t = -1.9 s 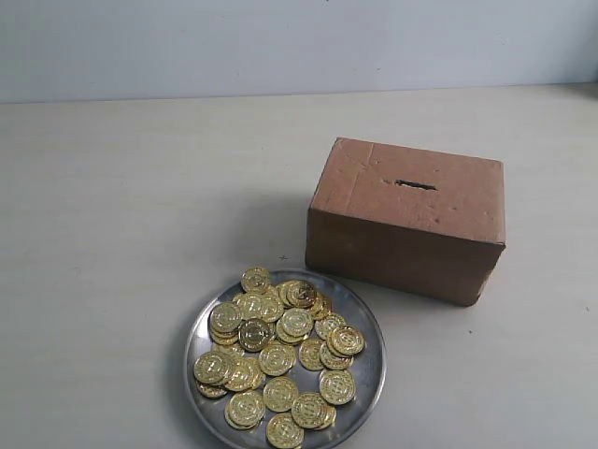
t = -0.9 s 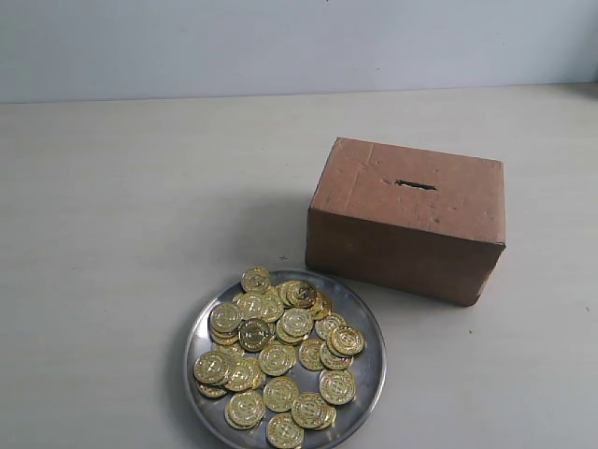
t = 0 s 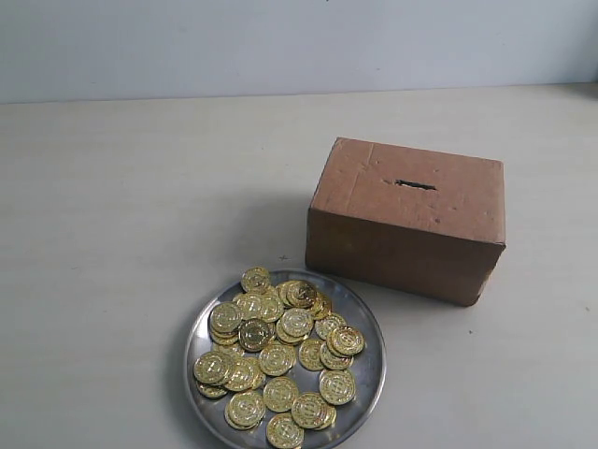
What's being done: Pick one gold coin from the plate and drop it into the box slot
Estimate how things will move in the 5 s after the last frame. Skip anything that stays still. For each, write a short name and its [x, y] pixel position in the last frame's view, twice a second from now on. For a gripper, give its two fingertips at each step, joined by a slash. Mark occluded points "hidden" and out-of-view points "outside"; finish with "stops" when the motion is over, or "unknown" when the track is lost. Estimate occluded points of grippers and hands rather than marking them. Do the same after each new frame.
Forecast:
robot's right gripper: outside outside [396, 15]/[396, 16] [378, 59]/[378, 59] outside [250, 199]/[250, 198] [261, 369]/[273, 344] [234, 402]/[260, 349] [214, 395]/[218, 340] [205, 395]/[202, 343] [213, 395]/[210, 344]

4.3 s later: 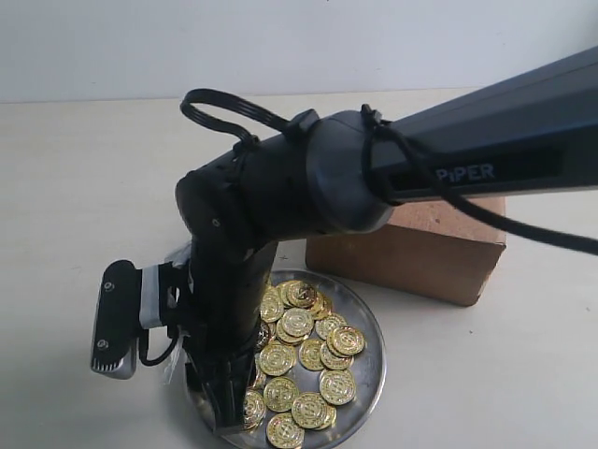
gold coin: hidden hidden hidden hidden hidden hidden hidden [194, 336] [194, 333] [199, 318] [212, 259]
robot's left gripper: outside outside outside outside outside outside outside outside outside outside [72, 212]/[87, 187]
robot's right gripper: [211, 398]/[208, 344] [212, 395]/[209, 344] [213, 399]/[210, 349] [211, 396]/[209, 351] [211, 393]/[209, 353] [203, 373]/[206, 330] [223, 383]/[233, 330] [189, 371]/[205, 317] [186, 366]/[202, 313] [195, 350]/[207, 295] [217, 286]/[226, 230]

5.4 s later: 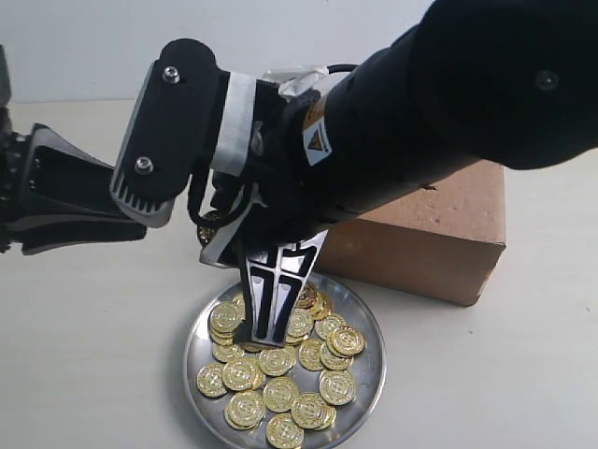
gold coin: [213, 230] [209, 226] hidden hidden hidden [192, 218] [192, 218] [192, 219] [253, 193] [357, 149] [409, 155]
robot's left gripper: [156, 226]/[168, 206] [192, 223]/[211, 206] [213, 236]/[226, 226] [218, 231]/[225, 224] [220, 229]/[222, 227] [204, 233]/[206, 234] [199, 222]/[200, 223] [197, 229]/[199, 230] [234, 133]/[235, 136] [368, 109]/[367, 112] [416, 159]/[415, 162]
robot's right gripper: [209, 263]/[220, 210] [204, 258]/[217, 205] [204, 257]/[217, 204] [198, 250]/[212, 198] [190, 265]/[209, 196] [290, 239]/[329, 128] [311, 241]/[360, 129] [311, 241]/[360, 129] [421, 243]/[511, 164] outside outside

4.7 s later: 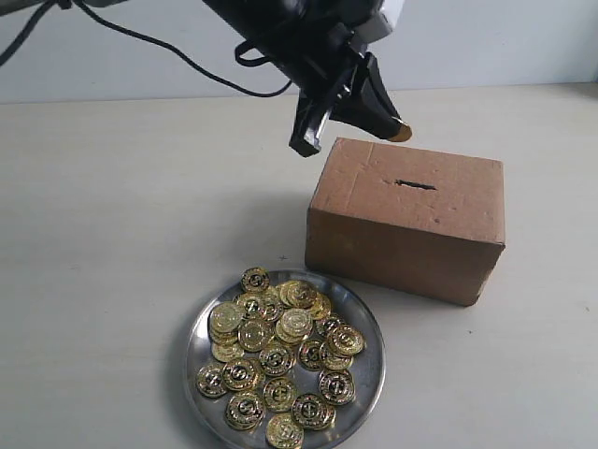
gold coin: [398, 132] [416, 171] [417, 177] [421, 178] hidden hidden hidden hidden hidden hidden hidden
robot's left gripper: [397, 129]/[396, 132] [415, 167]/[414, 170] [416, 173]/[416, 176] [418, 176]/[417, 179] [421, 166]/[418, 183] [430, 136]/[430, 137] [389, 151]/[389, 152] [254, 214]/[254, 215] [194, 180]/[194, 181] outside outside
robot's right gripper: outside outside outside outside outside outside [547, 246]/outside [522, 250]/outside [574, 205]/outside outside outside

